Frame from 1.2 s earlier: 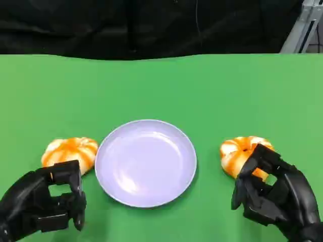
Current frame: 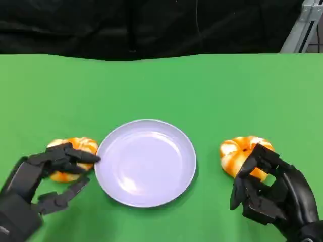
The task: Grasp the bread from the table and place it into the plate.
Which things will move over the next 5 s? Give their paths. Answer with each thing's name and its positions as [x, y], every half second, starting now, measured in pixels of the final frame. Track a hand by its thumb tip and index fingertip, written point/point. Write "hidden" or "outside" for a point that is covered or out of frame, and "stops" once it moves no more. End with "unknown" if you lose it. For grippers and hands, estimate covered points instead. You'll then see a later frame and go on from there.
orange striped bread: [70, 159] [70, 159] [70, 159] [69, 159] [68, 159] [57, 140] [104, 137] [121, 149] [131, 155] [139, 160] [143, 162]
left robot hand: [88, 179]/[99, 159] [84, 180]/[92, 154] [79, 180]/[84, 149] [75, 180]/[77, 145] [72, 175]/[73, 149] [58, 159]/[59, 131] [98, 161]/[107, 126] [114, 172]/[125, 139] [123, 177]/[134, 144] [130, 181]/[144, 148] [137, 180]/[150, 136]

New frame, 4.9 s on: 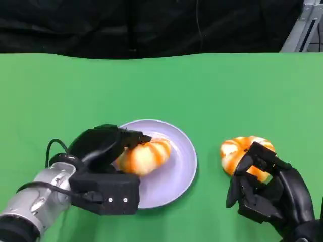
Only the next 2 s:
orange striped bread: [143, 157] [142, 168] stops
left robot hand: [134, 178]/[151, 139] [139, 175]/[147, 125] [125, 182]/[127, 137] [101, 201]/[96, 166] [76, 221]/[66, 194]

